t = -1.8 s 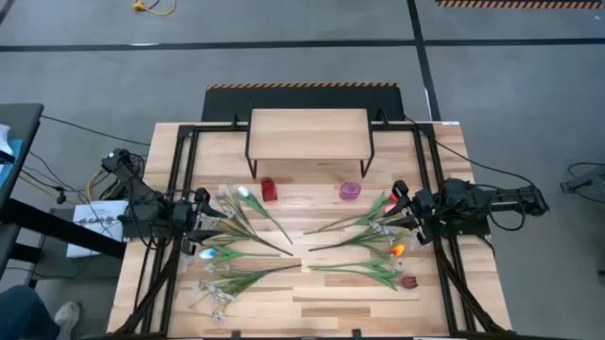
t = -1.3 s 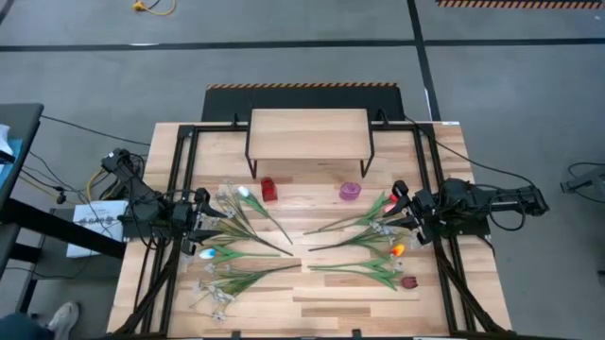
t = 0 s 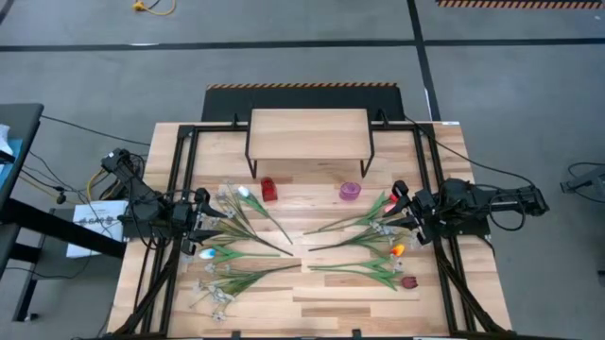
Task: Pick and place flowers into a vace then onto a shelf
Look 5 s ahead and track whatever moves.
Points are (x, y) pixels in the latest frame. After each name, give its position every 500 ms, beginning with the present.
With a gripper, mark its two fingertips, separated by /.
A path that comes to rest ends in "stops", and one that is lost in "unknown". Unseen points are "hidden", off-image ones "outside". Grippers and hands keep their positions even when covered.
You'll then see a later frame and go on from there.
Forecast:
robot's right gripper: (385, 224)/(382, 218) (392, 218)/(389, 211) (404, 187)/(403, 180) (379, 191)/(378, 183) (344, 204)/(343, 194) (324, 211)/(324, 201) (314, 218)/(316, 208) (298, 223)/(304, 211) (277, 232)/(283, 222) (259, 237)/(267, 225) (260, 228)/(268, 217)

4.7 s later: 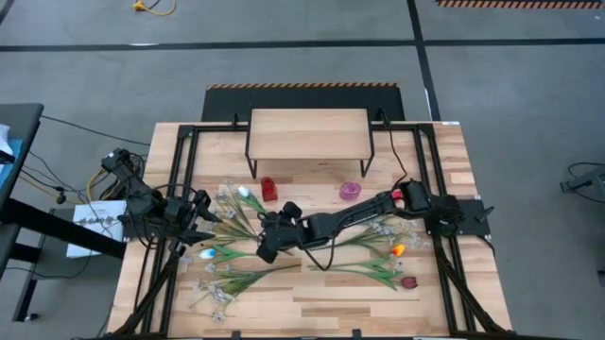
white tulip: (261, 210) (261, 210) (261, 210) (261, 210) (262, 211) (261, 214) (259, 219) (263, 217) (287, 200) (326, 166) (380, 120)
robot's right gripper: (260, 234)/(268, 222) (260, 225)/(268, 215) (260, 228)/(266, 217) (262, 223)/(268, 212) (264, 228)/(269, 217) (265, 221)/(269, 214) (266, 221)/(267, 221) (269, 226)/(270, 226) (296, 221)/(296, 221) (335, 182)/(335, 182) (381, 129)/(381, 129)

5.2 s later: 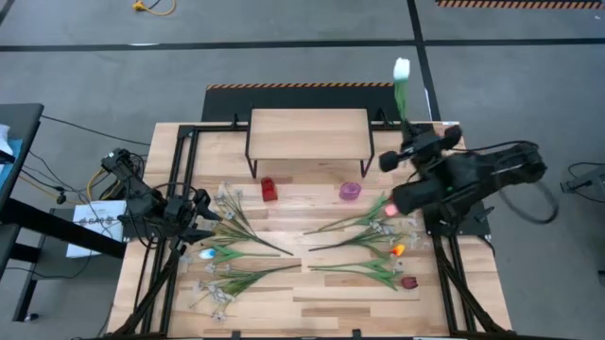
white tulip: (403, 101) (368, 131) (348, 149) (349, 149) (351, 148) (347, 148) (342, 151) (340, 152) (335, 154) (333, 157) (334, 159)
robot's right gripper: (402, 120)/(402, 120) (355, 166)/(355, 166) (356, 157)/(356, 157) (374, 156)/(374, 156) (349, 157)/(349, 157) (350, 158)/(350, 158) (342, 162)/(342, 162) (342, 162)/(342, 162) (339, 161)/(339, 161) (333, 164)/(333, 164) (338, 167)/(339, 166)

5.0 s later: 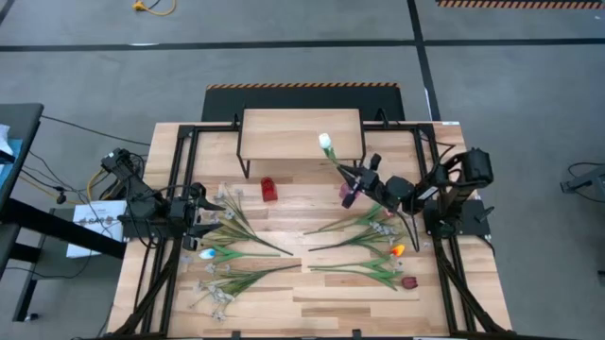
white tulip: (334, 159) (333, 181) (333, 176) stops
robot's left gripper: (225, 210)/(223, 225) (225, 210)/(223, 225) (225, 210)/(223, 225) (225, 210)/(223, 225) (225, 209)/(223, 224) (225, 209)/(223, 224) (229, 219)/(226, 233) stops
robot's right gripper: (338, 167)/(339, 166) (348, 168)/(350, 165) (357, 176)/(361, 172) (361, 190)/(362, 187) (379, 194)/(379, 194) (374, 199)/(374, 198) (369, 205)/(369, 204) (372, 204)/(372, 203) (369, 204)/(369, 203) (369, 213)/(369, 212) (347, 230)/(347, 229)

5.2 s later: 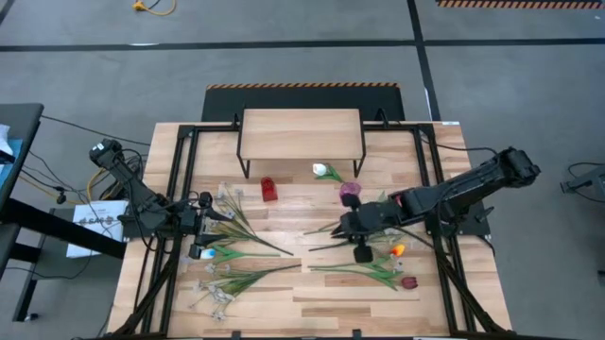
bunch of small white flowers: (238, 282) (238, 282) (238, 282) (238, 282) (238, 282) (238, 282) (238, 282) (238, 282) (238, 282) (239, 284) (249, 296)
robot's right gripper: (331, 238)/(331, 236) (295, 268)/(293, 263) (273, 278)/(270, 268) (266, 284)/(264, 274) (266, 274)/(264, 265) (267, 274)/(266, 265) (271, 278)/(270, 271) (265, 278)/(264, 272) (264, 278)/(263, 271) (265, 277)/(264, 273) (277, 281)/(276, 281)

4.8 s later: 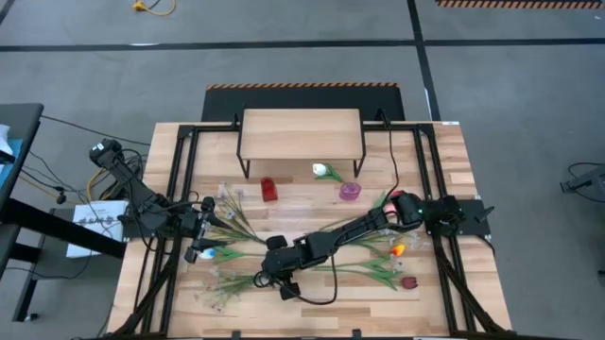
bunch of small white flowers: (239, 285) (264, 312) (271, 282) (301, 239) (353, 175) (343, 146) (350, 131) (340, 132) stops
robot's right gripper: (270, 277)/(270, 276) (292, 294)/(292, 294) (298, 284)/(298, 283) (336, 237)/(336, 236) (359, 191)/(359, 190) (350, 168)/(350, 167) (355, 156)/(355, 156) (346, 156)/(346, 156) stops

